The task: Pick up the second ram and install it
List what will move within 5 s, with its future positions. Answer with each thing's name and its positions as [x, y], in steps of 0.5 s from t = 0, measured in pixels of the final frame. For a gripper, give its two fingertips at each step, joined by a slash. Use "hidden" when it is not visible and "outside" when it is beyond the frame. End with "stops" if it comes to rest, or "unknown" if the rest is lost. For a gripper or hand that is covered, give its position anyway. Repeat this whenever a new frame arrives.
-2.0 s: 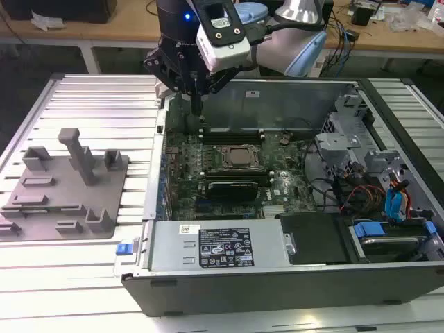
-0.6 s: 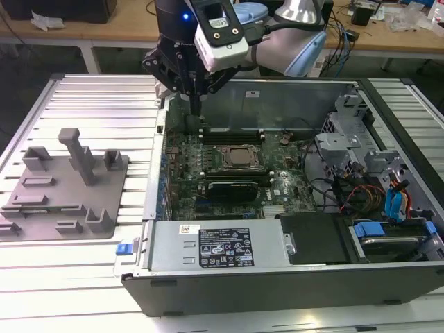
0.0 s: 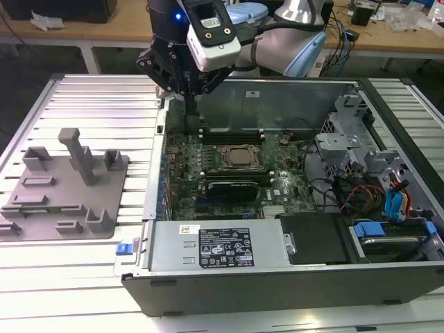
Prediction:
gripper: [184, 122]/[184, 122] [182, 122]/[182, 122] [176, 122]/[176, 122] [170, 122]/[170, 122] [161, 122]/[161, 122] [155, 122]/[155, 122] [147, 122]/[147, 122] [142, 122]/[142, 122] [137, 122]/[137, 122] [131, 122]/[131, 122] [125, 122]/[125, 122]

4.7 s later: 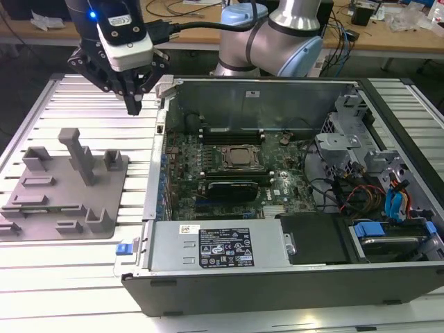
gripper: [129, 122]/[129, 122] [123, 122]/[123, 122] [117, 122]/[117, 122] [110, 122]/[110, 122] [100, 122]/[100, 122] [94, 122]/[94, 122] [88, 122]/[88, 122] [80, 122]/[80, 122] [68, 122]/[68, 122] [58, 122]/[58, 122] [49, 122]/[49, 122]

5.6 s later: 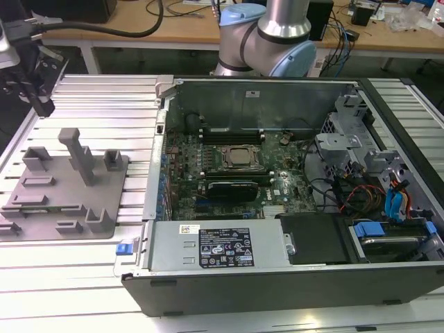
gripper: [36, 122]/[36, 122] [27, 122]/[27, 122] [14, 123]/[14, 123] [0, 124]/[0, 124] outside outside outside stops

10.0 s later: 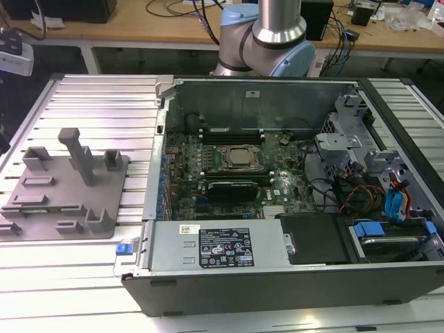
gripper: outside outside outside outside outside [2, 183]/[2, 183] [4, 186]/[4, 186] [7, 190]/[7, 190] [9, 195]/[9, 195] [10, 204]/[10, 204] [11, 211]/[11, 211]

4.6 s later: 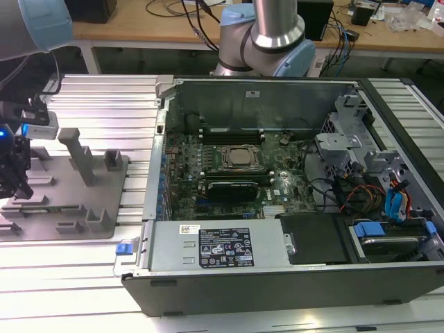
gripper: [11, 206]/[11, 206] [12, 212]/[12, 212] [15, 214]/[15, 214] [15, 214]/[15, 214] [18, 208]/[13, 220] [19, 210]/[14, 222] [22, 212]/[17, 224] [22, 212]/[18, 224] [21, 216]/[20, 219] stops

